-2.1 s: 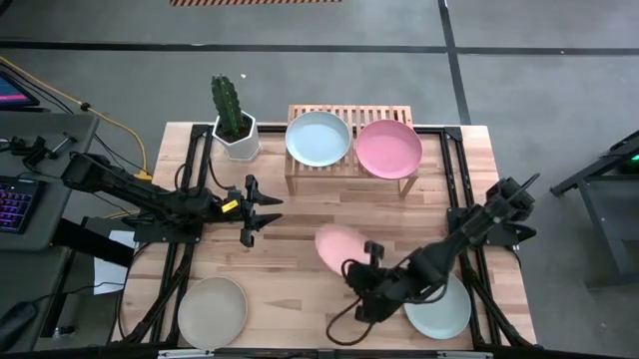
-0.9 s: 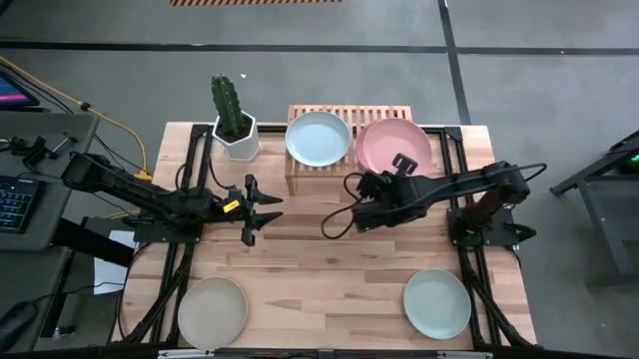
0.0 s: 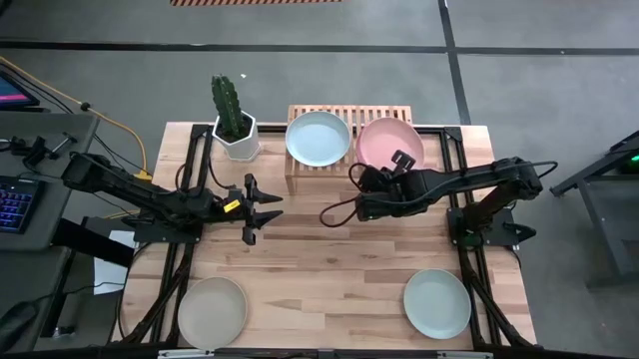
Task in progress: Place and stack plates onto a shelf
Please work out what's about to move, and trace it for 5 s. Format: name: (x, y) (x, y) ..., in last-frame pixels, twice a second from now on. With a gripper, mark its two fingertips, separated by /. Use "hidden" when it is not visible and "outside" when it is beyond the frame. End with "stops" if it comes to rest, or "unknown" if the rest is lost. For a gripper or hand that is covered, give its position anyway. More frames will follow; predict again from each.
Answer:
robot's right gripper: (375, 174)/(375, 174) (372, 174)/(372, 174) (372, 173)/(372, 173) (372, 169)/(375, 165) (375, 174)/(381, 166) (362, 213)/(367, 203) (368, 234)/(373, 223) (391, 251)/(396, 242) (429, 271)/(434, 262) (427, 274)/(429, 265) (424, 277)/(425, 267)

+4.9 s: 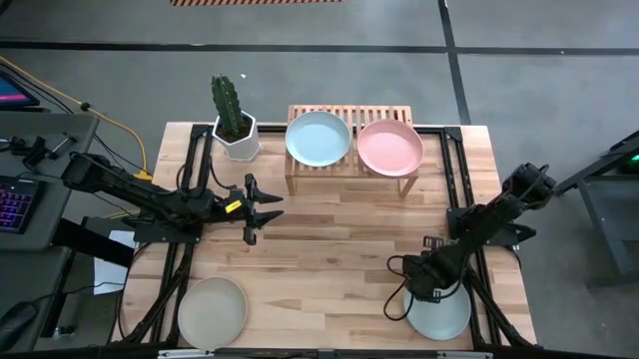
pale blue-green plate: (437, 303) (436, 301) (419, 304) (389, 293) (367, 291) (342, 267) (333, 165) (324, 130) (317, 133) stops
robot's right gripper: (424, 277)/(425, 267) (429, 275)/(429, 270) (425, 272)/(425, 272) (403, 264)/(403, 264) (388, 267)/(388, 267) (355, 246)/(355, 246) (361, 144)/(361, 144) (366, 114)/(366, 114) (347, 120)/(347, 120) stops

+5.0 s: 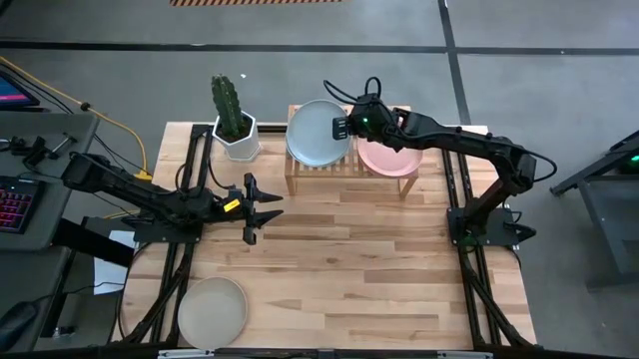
beige plate: (213, 313) (213, 313) (213, 313) (213, 313) (213, 313) (213, 313) (213, 313) (213, 313) (213, 313) (218, 319) (249, 269)
robot's left gripper: (283, 199)/(284, 211) (283, 199)/(284, 211) (283, 199)/(284, 211) (283, 199)/(283, 211) (283, 200)/(283, 212) (280, 254)/(275, 265) (248, 293)/(243, 304) (247, 290)/(241, 299) (244, 288)/(238, 297) (242, 289)/(242, 289) (253, 244)/(253, 244)
robot's right gripper: (347, 119)/(347, 119) (344, 120)/(347, 120) (345, 126)/(357, 122) (351, 197)/(357, 186) (346, 224)/(348, 209) stops

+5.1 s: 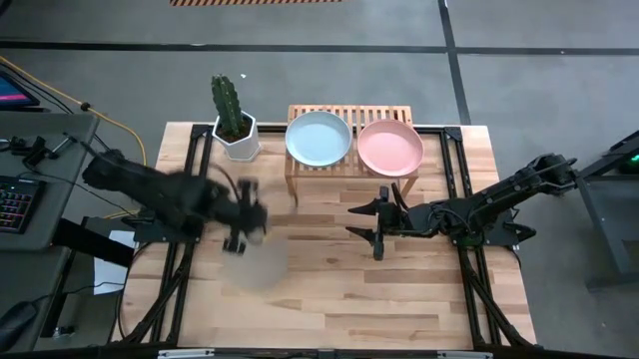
beige plate: (256, 259) (296, 169) (319, 120) (319, 129) (319, 136) stops
robot's left gripper: (259, 222)/(259, 222) (279, 97)/(279, 97) (292, 102)/(292, 102) (289, 113)/(289, 113) (290, 115)/(292, 116) (287, 105)/(294, 111) (289, 142)/(293, 152) (271, 181)/(272, 191) (265, 194)/(265, 199) (264, 198)/(264, 198) (261, 196)/(261, 196)
robot's right gripper: (346, 227)/(348, 212) (346, 227)/(348, 212) (346, 228)/(348, 212) (346, 228)/(349, 213) (346, 228)/(349, 213) (347, 227)/(349, 212) (347, 227)/(350, 212) (347, 228)/(350, 213) (347, 228)/(350, 213) (348, 231)/(350, 216) (380, 218)/(380, 214)

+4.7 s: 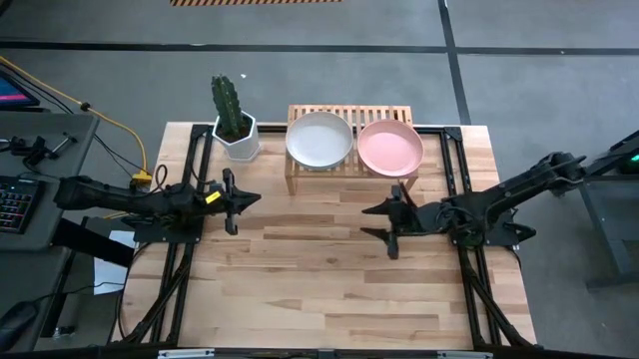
robot's left gripper: (261, 196)/(261, 197) (260, 196)/(260, 196) (260, 196)/(260, 196) (262, 198)/(262, 198) (262, 199)/(262, 199) (256, 197)/(256, 197) (252, 197)/(252, 197) (252, 198)/(252, 198) (252, 198)/(252, 198) (252, 198)/(252, 198) (251, 216)/(251, 216)
robot's right gripper: (359, 228)/(360, 214) (381, 222)/(382, 221) (381, 198)/(381, 198) (388, 212)/(388, 212) (391, 212)/(391, 212) (391, 213)/(391, 213) (403, 205)/(403, 205) stops

